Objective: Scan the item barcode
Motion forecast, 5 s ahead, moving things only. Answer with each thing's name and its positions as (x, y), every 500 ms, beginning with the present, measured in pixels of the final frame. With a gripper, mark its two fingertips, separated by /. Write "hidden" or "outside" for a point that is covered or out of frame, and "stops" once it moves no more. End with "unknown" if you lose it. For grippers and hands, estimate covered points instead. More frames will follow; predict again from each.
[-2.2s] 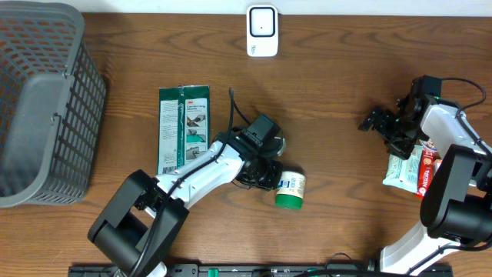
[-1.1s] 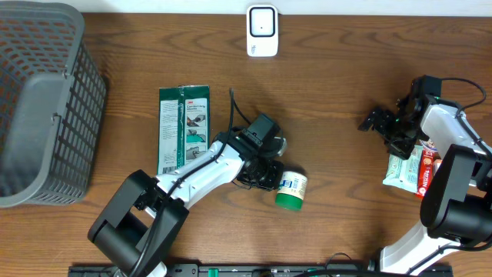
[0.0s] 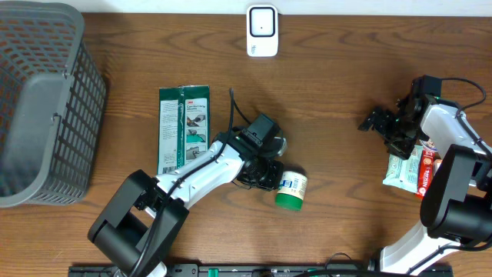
small jar with green lid: (291, 189) (292, 190) (290, 188) (285, 186) (282, 184) (280, 184) (279, 184) (278, 183) (279, 182) (284, 183) (278, 183)
robot's left gripper: (276, 186)/(277, 186) (275, 185)/(278, 186) (257, 169)/(264, 171) (248, 159)/(251, 160) (193, 118)/(204, 116) (184, 123)/(205, 118) (174, 122)/(196, 117) stops
robot's right gripper: (361, 128)/(387, 149) (360, 129)/(386, 151) (355, 126)/(380, 147) (306, 136)/(335, 148) (276, 162)/(312, 169) (272, 187)/(309, 204) (262, 187)/(297, 203) (265, 193)/(294, 210) (264, 177)/(299, 183) (273, 166)/(305, 171) (262, 174)/(294, 179)

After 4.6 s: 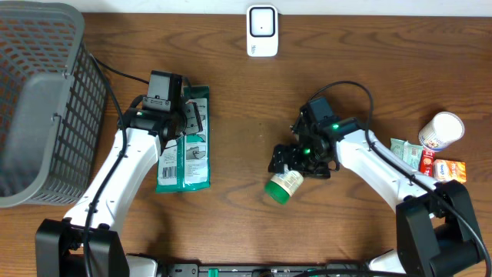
small jar with green lid: (285, 184) (276, 182) stops
robot's left gripper: (174, 122)/(195, 117) (174, 122)/(195, 117) (174, 122)/(195, 117) (174, 123)/(195, 118) (176, 126)/(197, 121) (176, 126)/(197, 121) (176, 126)/(197, 121) (176, 126)/(197, 121) (176, 126)/(197, 121) (194, 124)/(195, 124) (204, 126)/(206, 125)
robot's right gripper: (269, 170)/(301, 175) (257, 176)/(290, 182) (243, 192)/(277, 195) (252, 170)/(286, 165) (257, 176)/(286, 168) (257, 157)/(287, 151) (272, 159)/(302, 156) (262, 174)/(289, 157) (253, 182)/(278, 161) (254, 150)/(284, 143) (278, 150)/(308, 170)

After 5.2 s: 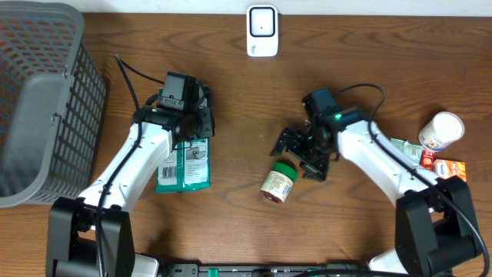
small jar with green lid: (279, 182) (278, 182) (276, 182) (275, 181) (275, 182) (285, 161) hidden hidden hidden (294, 128) (293, 128)
robot's right gripper: (271, 154)/(300, 175) (267, 166)/(295, 187) (263, 166)/(288, 183) (268, 165)/(286, 179) (267, 169)/(282, 178) (273, 146)/(292, 150) (285, 135)/(307, 135) (277, 125)/(299, 126) (270, 127)/(303, 129) (268, 133)/(303, 133) (299, 107)/(334, 113)

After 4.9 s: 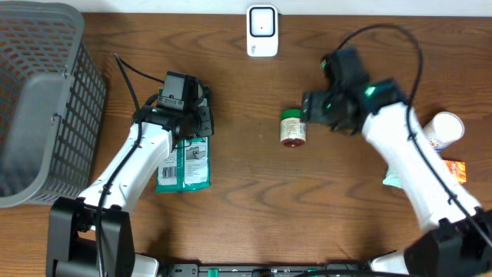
small jar with green lid: (293, 128) (292, 128) (288, 131) (290, 136) (292, 134) (293, 131) (286, 118) (280, 105) (272, 107) (266, 110) (265, 113)
robot's left gripper: (202, 124)/(207, 123) (198, 125)/(210, 123) (195, 124)/(214, 121) (195, 124)/(214, 121) (195, 125)/(214, 121) (194, 125)/(214, 122) (193, 123)/(213, 120) (194, 117)/(214, 114) stops
robot's right gripper: (303, 111)/(335, 116) (280, 113)/(313, 118) (277, 117)/(296, 119) (279, 122)/(298, 124) (275, 129)/(298, 131) (281, 108)/(300, 108) (261, 99)/(285, 97) (268, 97)/(291, 98) (264, 100)/(286, 99) (256, 101)/(276, 100) (254, 103)/(275, 102)

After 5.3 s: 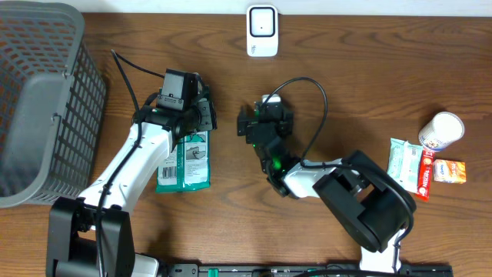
robot's left gripper: (194, 117)/(214, 114) (194, 117)/(214, 114) (194, 117)/(214, 114) (193, 122)/(212, 119) (205, 97)/(227, 96) (212, 100)/(235, 99) (186, 100)/(211, 96) (155, 112)/(179, 104) (155, 109)/(157, 108) (164, 106)/(168, 105) (161, 109)/(170, 106)
robot's right gripper: (242, 108)/(276, 105) (237, 113)/(273, 108) (255, 102)/(297, 93) (313, 85)/(361, 83) (400, 86)/(437, 106) (400, 95)/(430, 112) (373, 120)/(373, 120) (306, 120)/(306, 120) (285, 93)/(287, 93) (260, 86)/(296, 89) (248, 101)/(283, 102)

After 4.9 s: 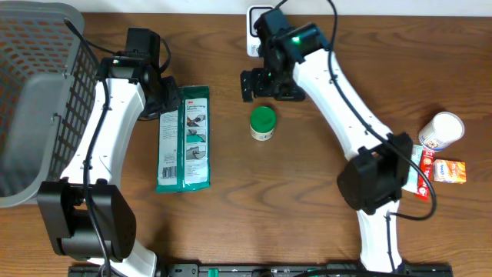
small jar with green lid: (263, 123) (263, 123) (263, 123) (264, 124) (265, 125) (269, 110) (268, 64) hidden hidden hidden hidden
robot's left gripper: (161, 108)/(169, 105) (161, 109)/(170, 106) (161, 109)/(170, 106) (161, 109)/(170, 106) (160, 109)/(171, 105) (153, 107)/(178, 98) stops
robot's right gripper: (246, 98)/(283, 99) (245, 116)/(279, 116) (246, 122)/(274, 122) (252, 124)/(273, 124) (255, 125)/(275, 124) (258, 110)/(279, 109) (255, 55)/(278, 54) (257, 14)/(281, 12) outside (251, 8)/(272, 4) (251, 1)/outside

